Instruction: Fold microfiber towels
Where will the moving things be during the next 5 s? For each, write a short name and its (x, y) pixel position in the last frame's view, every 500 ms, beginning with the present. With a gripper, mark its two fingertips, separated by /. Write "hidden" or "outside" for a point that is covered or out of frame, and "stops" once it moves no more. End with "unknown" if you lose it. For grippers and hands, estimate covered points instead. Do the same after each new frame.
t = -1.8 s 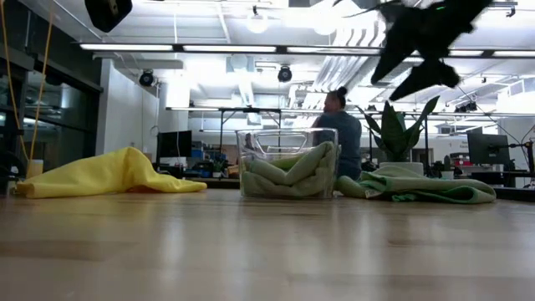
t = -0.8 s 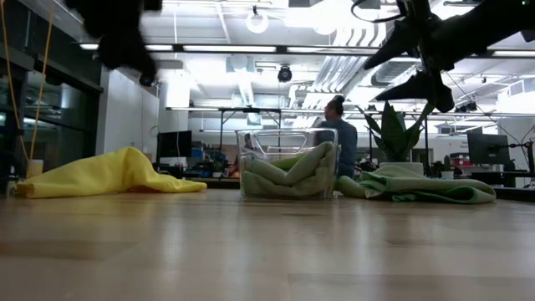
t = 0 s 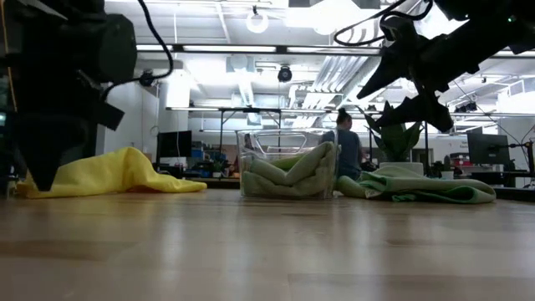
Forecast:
yellow microfiber towel: (109, 176) (105, 176) (124, 167) (209, 159) (216, 177) (221, 193) (217, 194) (217, 194) (210, 188) (202, 180) (202, 181)
robot's left gripper: (38, 166)/(39, 172) (31, 172)/(31, 173) (134, 98)/(134, 98) (228, 26)/(228, 26) (218, 99)/(218, 99) (197, 145)/(197, 145) (194, 150)/(194, 150) (194, 150)/(194, 150) (179, 116)/(181, 104) (151, 81)/(147, 70) (129, 129)/(118, 121)
robot's right gripper: (356, 98)/(371, 124) (355, 96)/(370, 123) (355, 95)/(370, 123) (357, 73)/(368, 108) (384, 90)/(385, 132) (309, 207)/(310, 219) (317, 216)/(313, 216) (303, 205)/(304, 208) (282, 186)/(282, 186) (193, 87)/(193, 87) (203, 108)/(203, 108)

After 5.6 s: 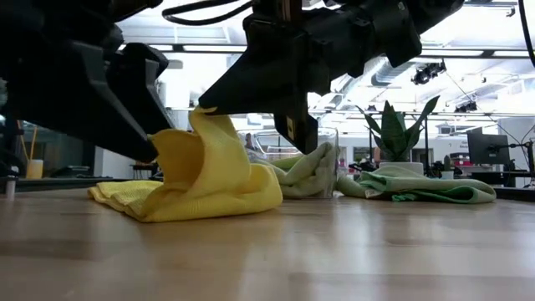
yellow microfiber towel: (202, 181) (207, 143) (211, 105) (226, 87) (240, 67) (234, 48) (121, 40) (163, 39) (305, 11) (217, 94) (296, 130)
robot's left gripper: (179, 122)/(157, 129) (173, 113)/(172, 113) outside outside outside outside outside outside outside outside outside
robot's right gripper: (202, 107)/(202, 107) (202, 108)/(202, 108) (306, 68)/(306, 68) (354, 3)/(354, 3) outside outside outside outside outside outside (378, 3)/(378, 3)

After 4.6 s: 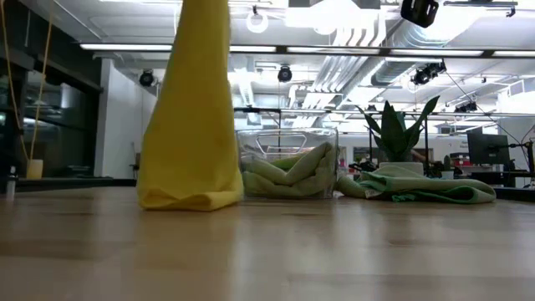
yellow microfiber towel: (191, 117) (322, 134) (349, 197) (305, 199) (305, 199) (317, 199) (313, 196) (318, 193) (333, 191) (329, 193) (326, 193)
robot's left gripper: outside outside (228, 36)/(228, 36) (176, 87)/(175, 87) (152, 86)/(142, 82) (144, 57)/(130, 48) (249, 19)/outside (321, 137)/(323, 135) (361, 139)/(369, 131) (369, 175)/(380, 167) (381, 173)/(382, 173)
robot's right gripper: outside (377, 4)/(377, 4) (372, 22)/(372, 22) (417, 63)/(413, 72) (424, 201)/(401, 197) (406, 201)/(405, 201) (389, 97)/(389, 97) (406, 96)/(406, 96) (488, 112)/(488, 112) (471, 108)/(471, 108) (461, 106)/(461, 106)

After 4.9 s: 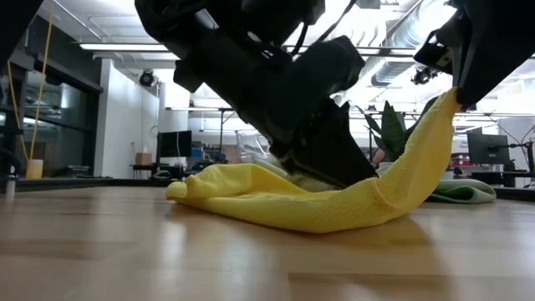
yellow microfiber towel: (326, 193) (324, 193) (324, 193) (325, 193) (327, 194) (317, 176) (272, 111) (225, 62) (271, 88) (279, 98) (270, 95)
robot's left gripper: (378, 175)/(382, 173) (395, 146)/(399, 143) (373, 168)/(387, 162) (373, 191)/(386, 187) (393, 177)/(393, 177) (344, 113)/(344, 113) outside outside outside outside outside
robot's right gripper: (465, 106)/(465, 106) (456, 106)/(456, 106) (455, 105)/(455, 105) (451, 105)/(451, 105) (448, 103)/(448, 103) (445, 105)/(445, 105) (372, 13)/(372, 13) outside outside outside outside

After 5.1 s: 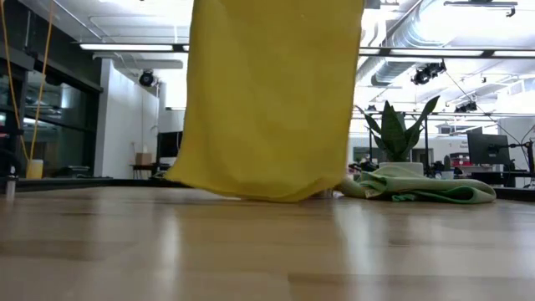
yellow microfiber towel: (267, 94) (269, 88) (272, 94) (255, 88) (244, 109) (192, 146) (203, 181) (213, 216) (217, 230) (211, 229) (209, 230)
robot's left gripper: outside outside outside outside outside outside outside outside (106, 88)/(97, 71) outside outside
robot's right gripper: outside outside outside outside outside (421, 83)/(421, 83) (417, 102)/(416, 103) outside/(389, 50) (354, 159)/(356, 161) (321, 210)/(321, 210) (207, 116)/(207, 116)

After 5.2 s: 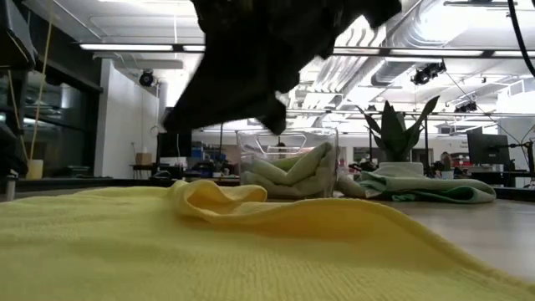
yellow microfiber towel: (209, 232) (209, 232) (209, 232) (211, 229) (215, 226) (217, 227) (213, 230) (209, 230) (217, 233) (230, 238) (272, 230)
robot's left gripper: outside outside outside outside outside outside (22, 197)/(22, 197) (108, 104)/(108, 104) (141, 154)/(141, 154) (147, 180)/(147, 180) (150, 151)/(150, 151)
robot's right gripper: (162, 123)/(162, 123) (316, 159)/(316, 159) (292, 184)/(295, 189) (239, 212)/(257, 208) (293, 196)/(293, 195) (328, 193)/(328, 193) (348, 193)/(350, 187) (344, 124)/(342, 140) (341, 208)/(341, 220) (454, 278)/(453, 278) (427, 162)/(425, 163)

